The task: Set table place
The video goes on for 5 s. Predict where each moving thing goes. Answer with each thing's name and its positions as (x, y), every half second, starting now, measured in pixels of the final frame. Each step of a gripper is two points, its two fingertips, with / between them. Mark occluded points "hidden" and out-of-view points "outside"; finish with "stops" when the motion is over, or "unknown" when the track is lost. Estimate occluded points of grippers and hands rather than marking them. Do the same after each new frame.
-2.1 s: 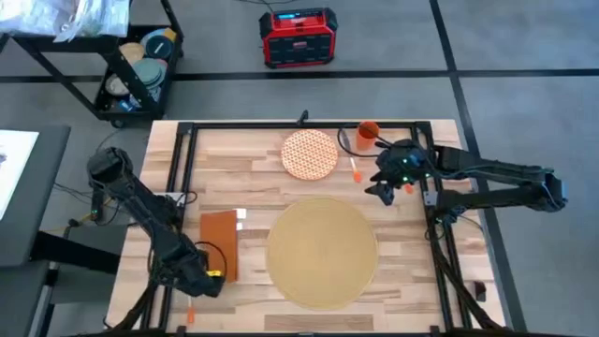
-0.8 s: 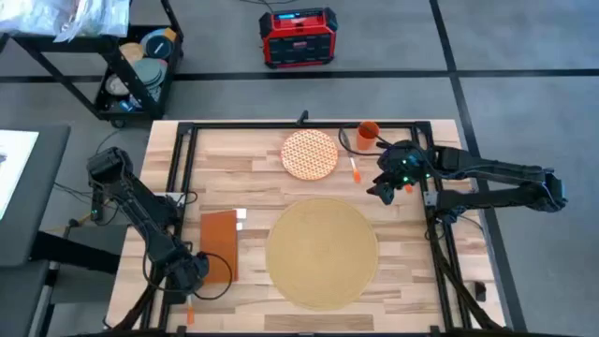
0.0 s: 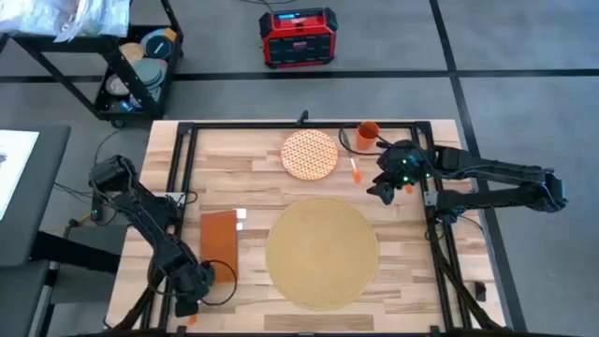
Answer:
fork with orange handle: (192, 294) (196, 291) (203, 286) (207, 284) stops
left gripper: (187, 298)/(197, 296) (193, 295)/(199, 293) (201, 289)/(207, 287) (208, 283)/(215, 277) (199, 288)/(213, 274) (199, 295)/(213, 278) (206, 298)/(217, 278) (210, 302)/(217, 279) (199, 295)/(213, 277) (199, 297)/(213, 279) (206, 301)/(216, 282)

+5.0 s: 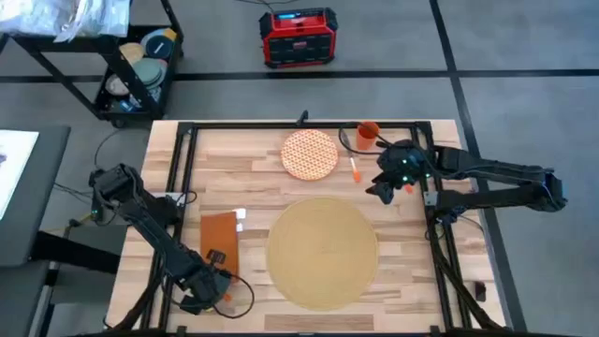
fork with orange handle: (209, 284) (209, 285) (207, 283) (206, 283) (206, 283) (207, 284) (208, 286) (207, 286) (204, 286) (207, 291) (212, 301)
left gripper: (206, 301)/(216, 282) (206, 301)/(216, 283) (202, 294)/(211, 282) (203, 291)/(211, 282) (203, 291)/(211, 282) (205, 292)/(212, 283) (207, 294)/(214, 285) (202, 296)/(211, 286) (194, 299)/(205, 286) (198, 304)/(208, 289) (204, 315)/(214, 296)

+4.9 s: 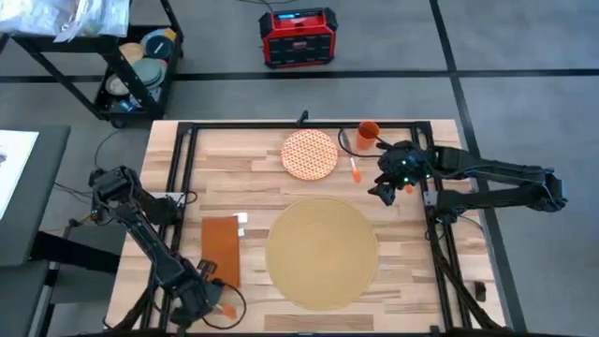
left gripper: (202, 314)/(212, 295) (214, 321)/(220, 299) (223, 320)/(225, 298) (211, 323)/(217, 299) (231, 314)/(228, 296) (220, 318)/(222, 297) (210, 319)/(215, 295) (206, 318)/(214, 296) (206, 318)/(215, 295) (202, 320)/(213, 295) (196, 317)/(211, 294)

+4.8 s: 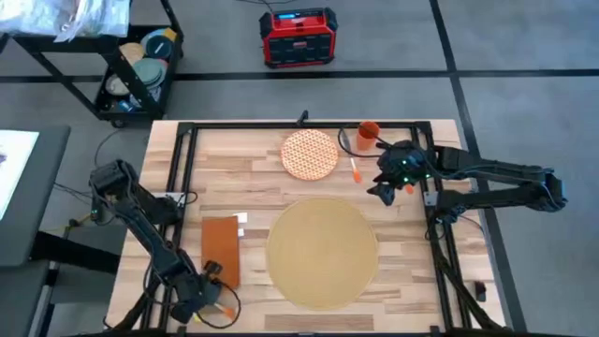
fork with orange handle: (212, 301) (208, 295) (204, 289) (211, 268) (218, 256) stops
left gripper: (199, 319)/(212, 295) (191, 314)/(209, 291) (182, 309)/(206, 288) (196, 293)/(214, 271) (206, 280)/(221, 262) (205, 277)/(221, 260) (202, 275)/(220, 260) (199, 273)/(219, 260) (200, 273)/(222, 259) (202, 273)/(225, 258) (210, 263)/(234, 254)

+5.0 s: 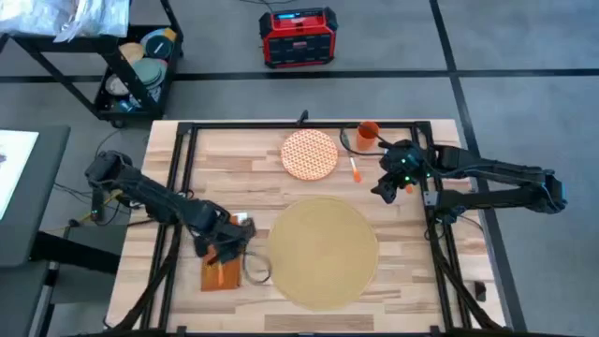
knife with orange handle: (351, 156) (351, 156) (351, 156) (351, 156) (351, 156) (351, 156) (350, 156) (353, 172) (356, 188) stops
left gripper: (210, 263)/(234, 254) (275, 155)/(265, 168) (276, 127)/(272, 146) (278, 129)/(274, 148) (280, 134)/(274, 153) (280, 134)/(274, 153) (280, 135)/(274, 154) (281, 144)/(275, 160) (289, 164)/(282, 176) (319, 218)/(312, 222) (327, 233)/(322, 234)
right gripper: (379, 181)/(384, 168) (380, 162)/(384, 148) (396, 156)/(399, 141) (371, 160)/(374, 144) (350, 162)/(354, 150) (350, 160)/(355, 154) (350, 159)/(355, 156) (352, 176)/(357, 173) (355, 192)/(360, 189) stops

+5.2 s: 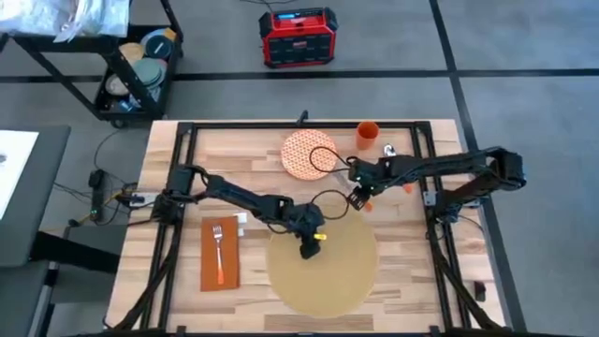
knife with orange handle: (358, 186) (356, 188) (357, 192) (359, 201) (352, 193) (354, 185) (351, 205) (343, 245) (338, 268) stops
round tan placemat: (322, 260) (322, 260) (323, 260) (323, 260) (323, 260) (321, 260) (312, 261) (298, 262) (289, 263) stops
left gripper: (326, 237)/(321, 238) (326, 236)/(321, 237) (327, 237)/(322, 238) (327, 238)/(322, 239) (327, 238)/(322, 239) (325, 238)/(321, 239) (318, 240)/(313, 241) (306, 245)/(302, 246) (300, 247)/(295, 248) stops
right gripper: (358, 189)/(362, 186) (355, 192)/(359, 189) (356, 195)/(360, 192) (358, 205)/(363, 201) (353, 198)/(358, 194) (358, 191)/(363, 188) (358, 197)/(363, 192) (352, 211)/(357, 202) (345, 223)/(351, 213) (336, 231)/(344, 224) (328, 238)/(339, 233)

